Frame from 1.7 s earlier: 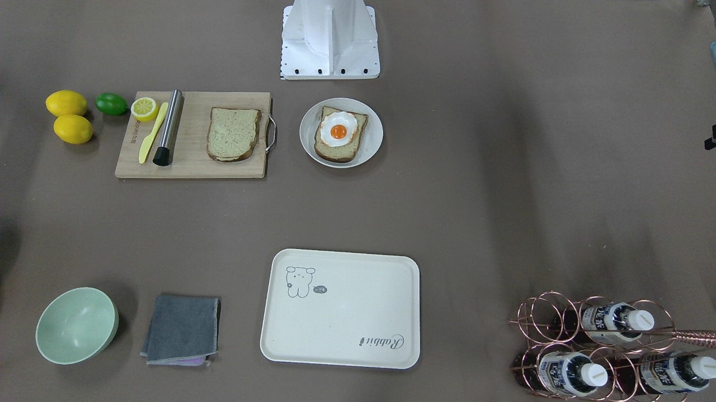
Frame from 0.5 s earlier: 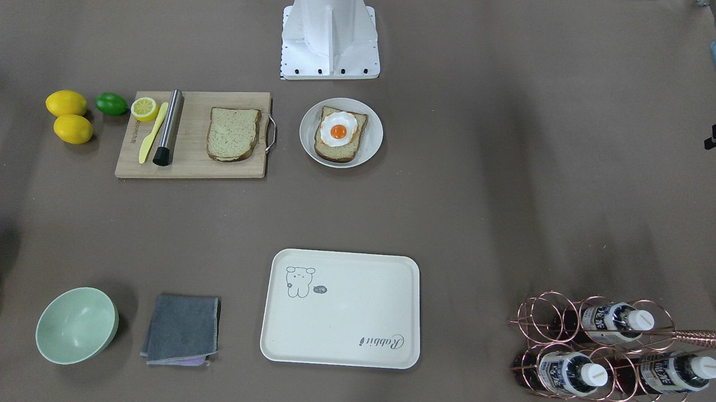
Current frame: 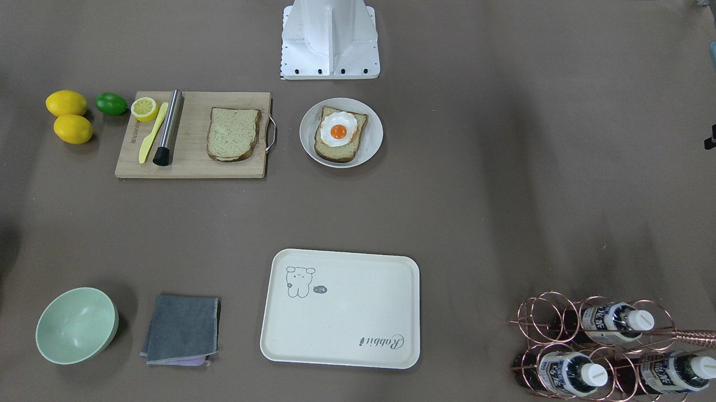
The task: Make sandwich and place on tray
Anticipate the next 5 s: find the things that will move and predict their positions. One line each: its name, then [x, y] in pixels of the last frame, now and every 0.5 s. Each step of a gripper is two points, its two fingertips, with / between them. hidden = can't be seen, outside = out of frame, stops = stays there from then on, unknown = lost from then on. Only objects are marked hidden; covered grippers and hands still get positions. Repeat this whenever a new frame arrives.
robot's left gripper: outside/[709, 147] outside/[709, 147] outside/[709, 147] outside/[709, 147] outside/[710, 148] outside/[715, 151] outside/[711, 157] [695, 187]/[644, 165] [563, 178]/[520, 160] [463, 163]/[423, 147] [421, 149]/[382, 139]
robot's right gripper: outside outside outside outside outside outside outside outside outside [82, 157]/[36, 160] [170, 154]/[131, 154]

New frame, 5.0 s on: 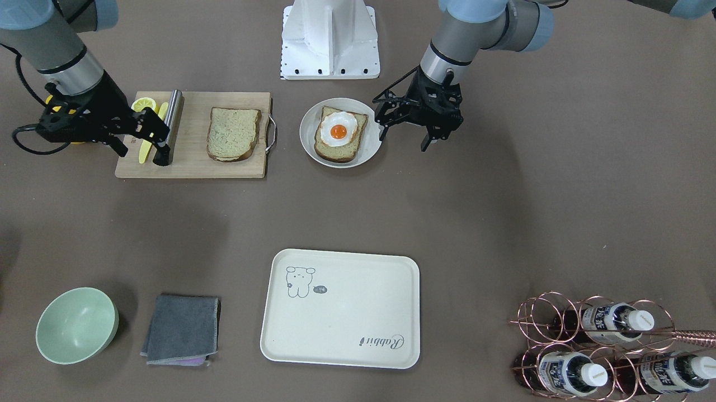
plain bread slice: [234, 134] [234, 134] [234, 134] [233, 133] [238, 132] [251, 131] [265, 129] [283, 128] [309, 128] [336, 127] [338, 128]
robot's left gripper: [422, 150]/[383, 139] [415, 147]/[376, 139] [414, 147]/[376, 139] [414, 147]/[375, 139] [413, 148]/[374, 139] [413, 147]/[373, 138] [413, 144]/[373, 134] [421, 145]/[382, 135] [442, 151]/[402, 141] stops
robot's right gripper: [166, 154]/[127, 155] [210, 144]/[176, 143] [220, 140]/[199, 140] [221, 139]/[204, 139] [216, 140]/[212, 140] [215, 138]/[210, 139] [226, 136]/[224, 136] [269, 126]/[267, 126] [308, 124]/[306, 124] [317, 126]/[315, 126] [321, 127]/[319, 127]

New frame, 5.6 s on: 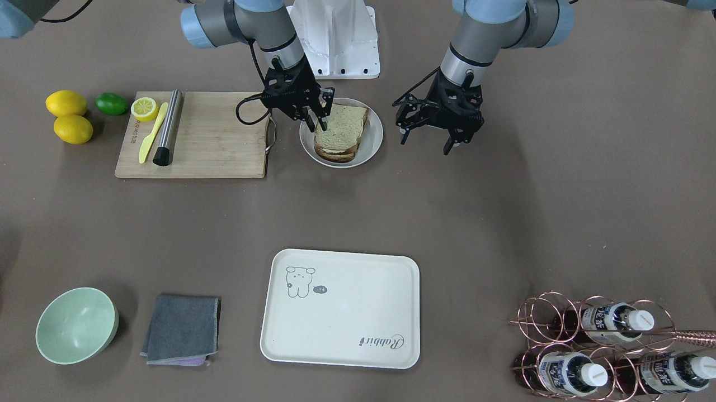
robot's left gripper: [444, 153]/[404, 143] [441, 153]/[402, 142] [431, 149]/[392, 139] [410, 142]/[373, 133] [406, 142]/[369, 133] [405, 151]/[370, 142] [398, 148]/[371, 140] [388, 142]/[373, 138] [385, 140]/[373, 136] [385, 141]/[374, 138] [380, 143]/[376, 142]
robot's right gripper: [323, 129]/[317, 130] [308, 130]/[273, 136] [219, 156]/[180, 160] [102, 173]/[55, 178] outside outside outside stops

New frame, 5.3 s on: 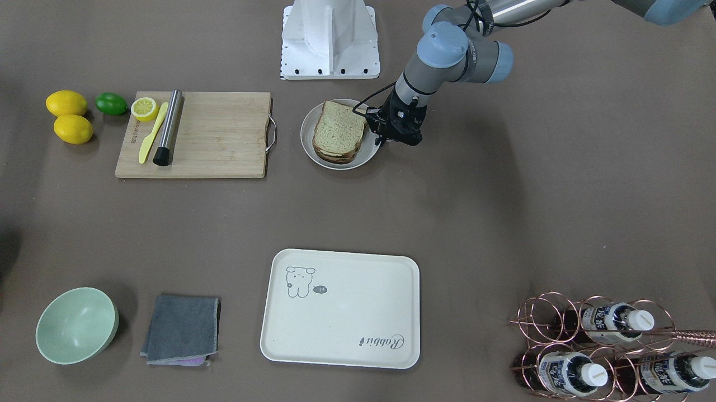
plain bread slice: [339, 131] [352, 158] [365, 185] [364, 221] [353, 264] [342, 298] [333, 299] [326, 299] stops
round white plate: [341, 134] [355, 161] [369, 188] [369, 223] [359, 264] [349, 298] [340, 298] [332, 298] stops
toast slice with fried egg: [340, 136] [354, 163] [367, 190] [366, 225] [356, 266] [345, 299] [337, 299] [329, 299] stops
robot's left gripper: [379, 144]/[377, 143] [389, 151]/[387, 150] [412, 180]/[410, 180] [420, 240]/[419, 240] [411, 288]/[409, 288] [395, 302]/[393, 302] [381, 299]/[377, 298] [406, 305]/[371, 297] [438, 262]/[398, 250] [507, 193]/[469, 180] [625, 173]/[585, 157]

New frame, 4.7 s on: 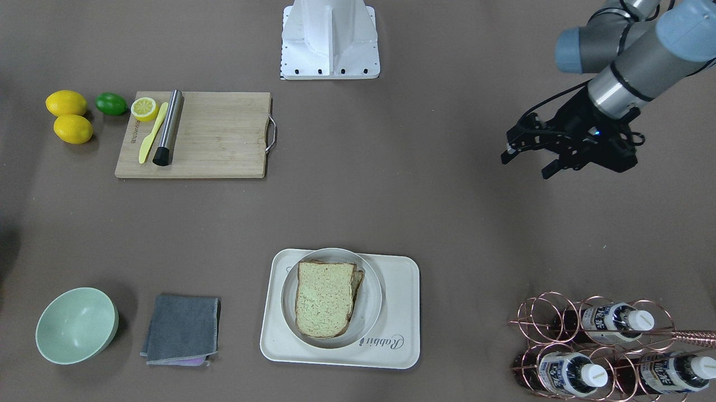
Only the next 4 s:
robot's left gripper: [540, 178]/[502, 164] [680, 175]/[635, 157] outside outside stops

